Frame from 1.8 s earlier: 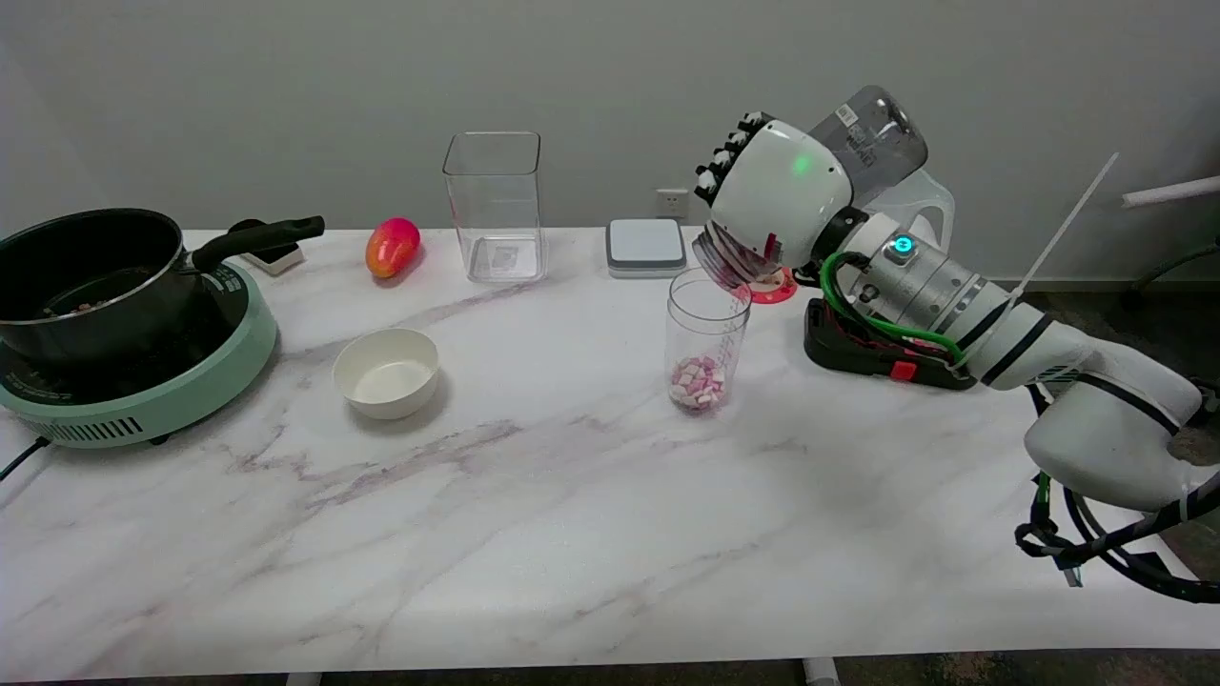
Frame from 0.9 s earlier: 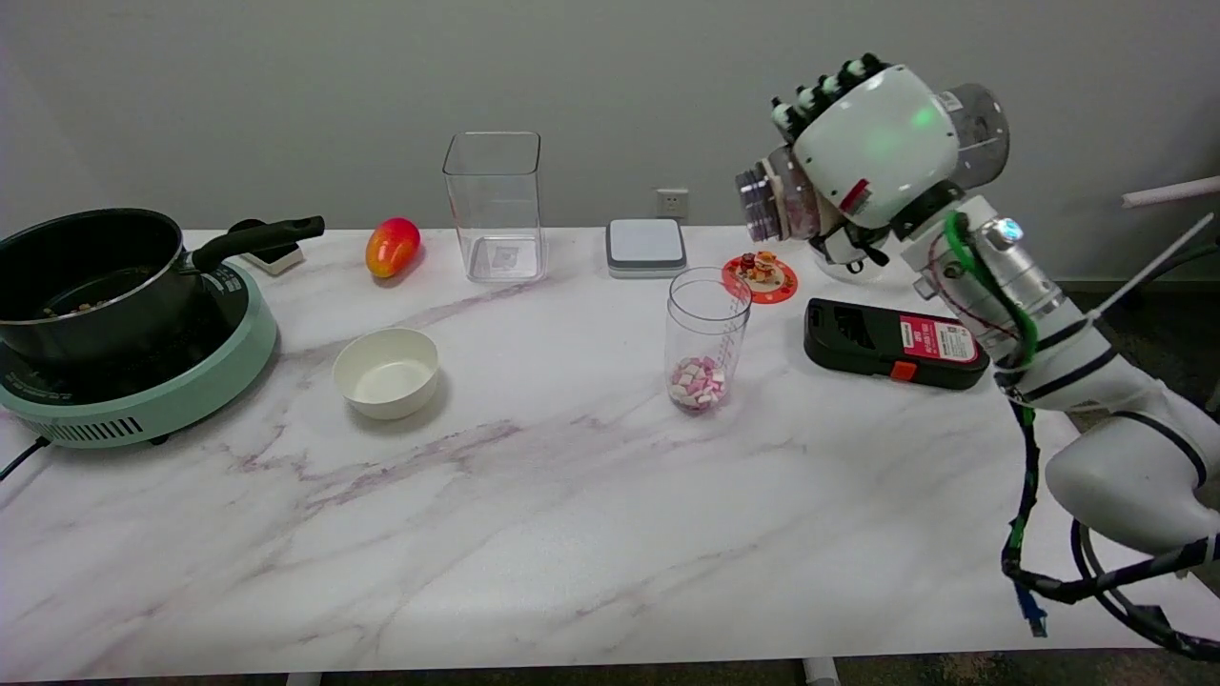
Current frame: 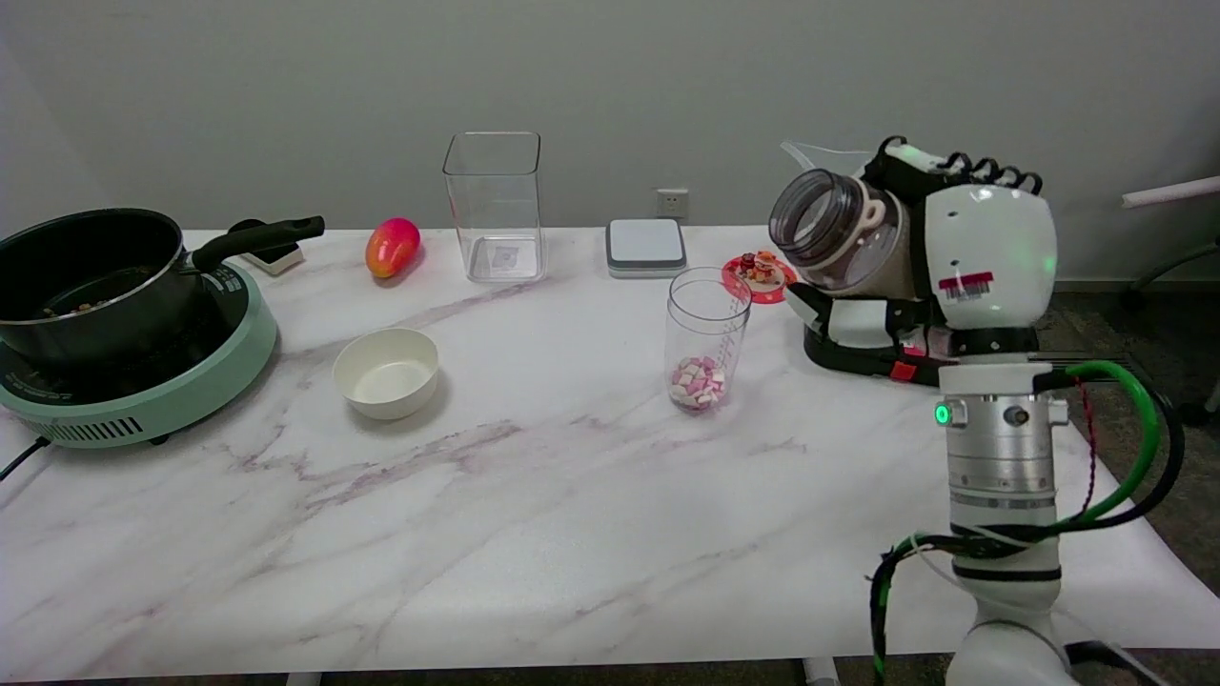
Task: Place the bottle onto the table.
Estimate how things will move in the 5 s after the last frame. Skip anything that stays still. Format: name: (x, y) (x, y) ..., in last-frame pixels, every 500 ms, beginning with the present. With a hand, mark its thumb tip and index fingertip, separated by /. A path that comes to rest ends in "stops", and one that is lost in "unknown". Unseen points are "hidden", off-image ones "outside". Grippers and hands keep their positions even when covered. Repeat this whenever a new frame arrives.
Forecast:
translucent purple bottle with beige band: (896, 263) (883, 320) (888, 335) (867, 340) (821, 354) (737, 383) (677, 408) (630, 426) (586, 418) (565, 399) (576, 394)
five-fingered robot hand: (787, 290)/(858, 181) (785, 330)/(871, 232) (797, 337)/(877, 250) (777, 342)/(861, 252) (740, 355)/(823, 270) (675, 383)/(750, 311) (632, 403)/(695, 333) (588, 426)/(638, 345) (543, 429)/(586, 341) (522, 417)/(560, 324) (532, 420)/(572, 320)

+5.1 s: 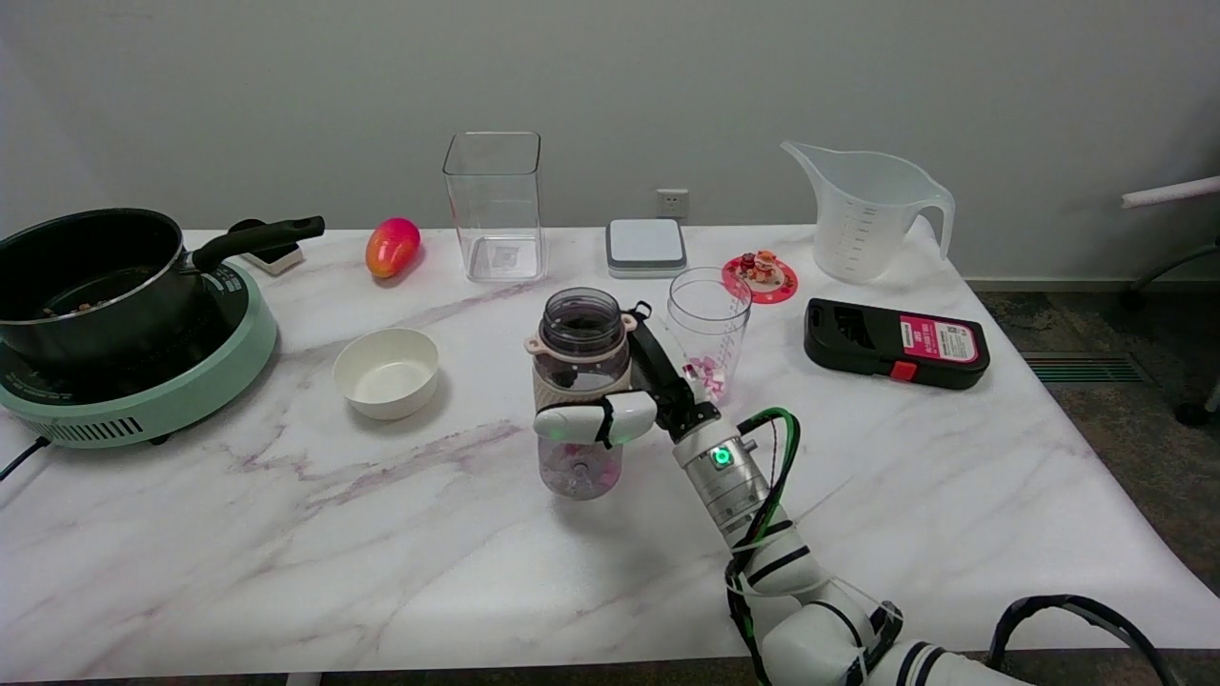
translucent purple bottle with beige band: (579, 394) (583, 417) (585, 423) (587, 428) (592, 433) (597, 439) (602, 444) (606, 442) (610, 441) (608, 445) (600, 454)
five-fingered robot hand: (536, 421)/(576, 320) (539, 455)/(572, 341) (541, 464)/(567, 345) (543, 473)/(562, 350) (548, 473)/(564, 354) (554, 471)/(568, 359) (560, 469)/(572, 364) (568, 474)/(567, 366) (575, 478)/(562, 367) (580, 487)/(565, 356) (585, 497)/(572, 335)

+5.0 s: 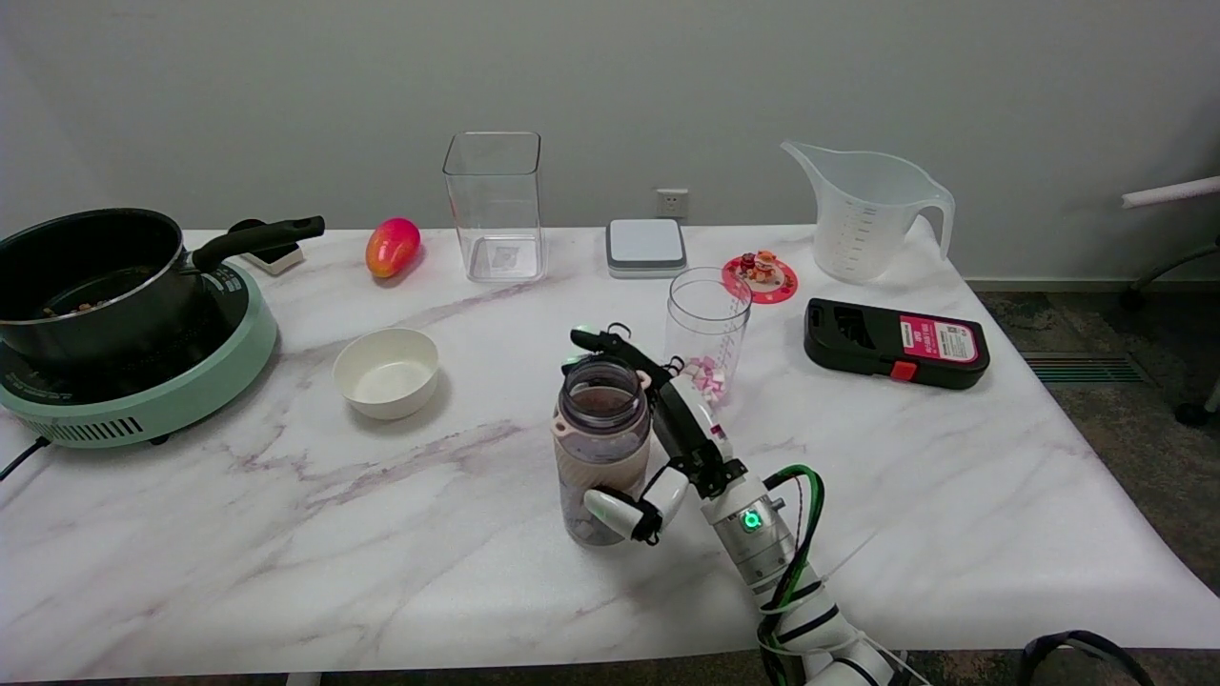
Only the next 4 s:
five-fingered robot hand: (585, 497)/(572, 335) (636, 538)/(604, 322) (681, 567)/(636, 309) (705, 554)/(669, 299) (721, 536)/(697, 287) (711, 513)/(709, 278) (693, 500)/(698, 305) (705, 512)/(709, 334) (730, 534)/(730, 358)

